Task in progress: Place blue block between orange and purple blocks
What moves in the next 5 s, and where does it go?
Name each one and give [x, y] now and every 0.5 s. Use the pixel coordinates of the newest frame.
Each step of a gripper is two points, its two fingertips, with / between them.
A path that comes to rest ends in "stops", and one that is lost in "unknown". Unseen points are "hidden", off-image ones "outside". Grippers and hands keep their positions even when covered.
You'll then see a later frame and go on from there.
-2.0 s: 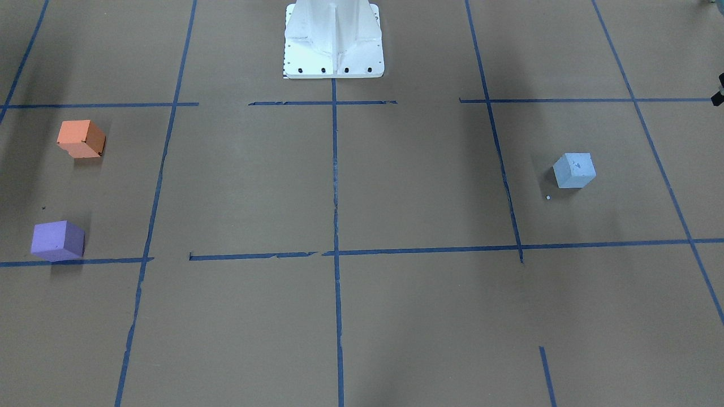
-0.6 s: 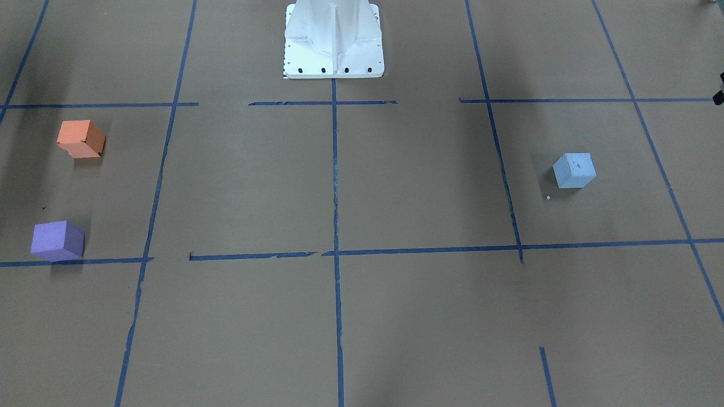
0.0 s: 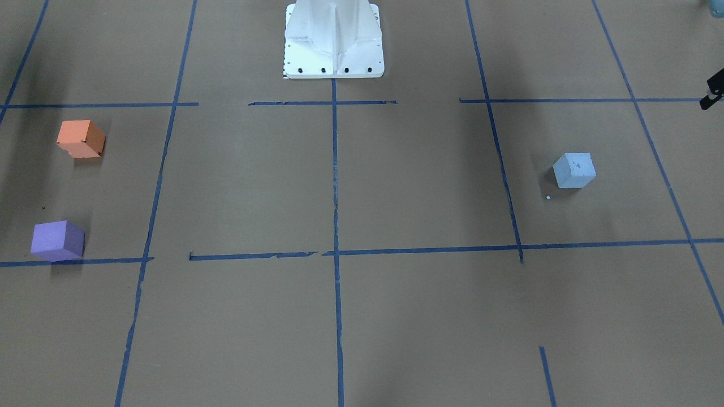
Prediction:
light blue block: [575, 171] [575, 171] [575, 171] [575, 171] [563, 172] [509, 180] [443, 180] [373, 178] [333, 177] stops
robot's left gripper: outside/[700, 109] [673, 141]/[633, 137] [624, 160]/[586, 156] [602, 163]/[566, 160] [585, 169]/[553, 166] [535, 177]/[514, 174] [413, 167]/[391, 164] [350, 172]/[330, 170] [348, 172]/[323, 169] [357, 161]/[316, 154] [419, 125]/[376, 116]
robot's right gripper: outside outside outside outside outside outside outside outside outside [4, 156]/outside [139, 177]/[98, 181]

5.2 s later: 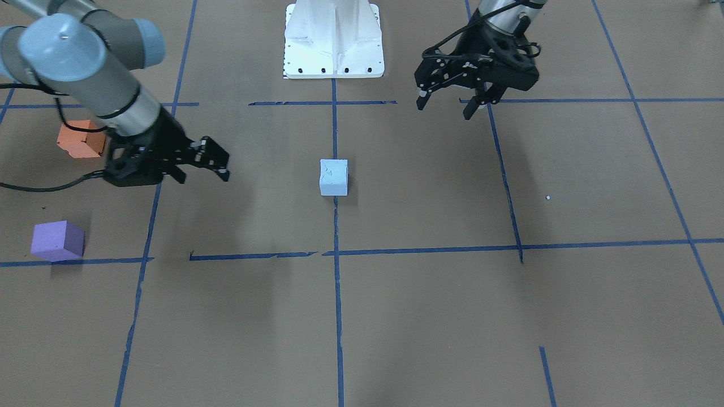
light blue block: [334, 177] [334, 177] [334, 177] [334, 177] [312, 178] [266, 178] [183, 175] [100, 172] [74, 175] stops
robot's left gripper: [461, 116]/[418, 107] [533, 105]/[489, 94] [540, 104]/[497, 93] [540, 104]/[496, 93] [540, 104]/[496, 93] [540, 104]/[496, 94] [539, 104]/[496, 93] [539, 103]/[496, 92] [540, 104]/[497, 94] [544, 109]/[501, 100] [584, 130]/[539, 121]
robot's right gripper: [224, 178]/[184, 181] [327, 184]/[287, 183] [347, 179]/[307, 177] [352, 178]/[315, 179] [340, 183]/[318, 184] [250, 176]/[229, 179] [132, 170]/[109, 173] [90, 173]/[67, 175] [86, 177]/[62, 178] [76, 182]/[30, 185] outside

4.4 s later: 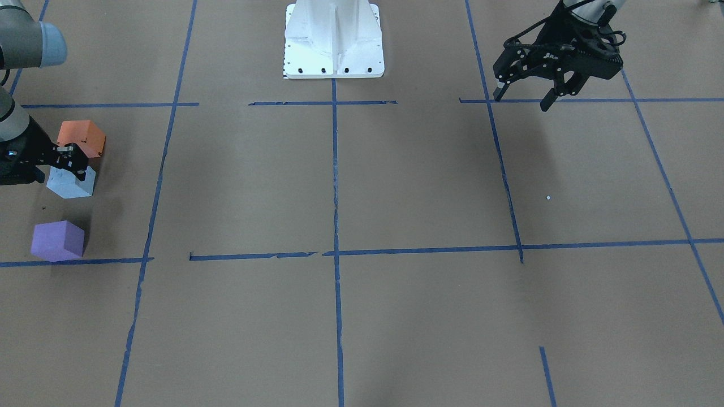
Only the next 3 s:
robot's left gripper: [542, 108]/[499, 98] [567, 122]/[523, 114] [654, 146]/[605, 137] outside/[719, 142] outside stops
robot's right gripper: [81, 180]/[43, 182] [19, 193]/outside outside outside outside outside outside

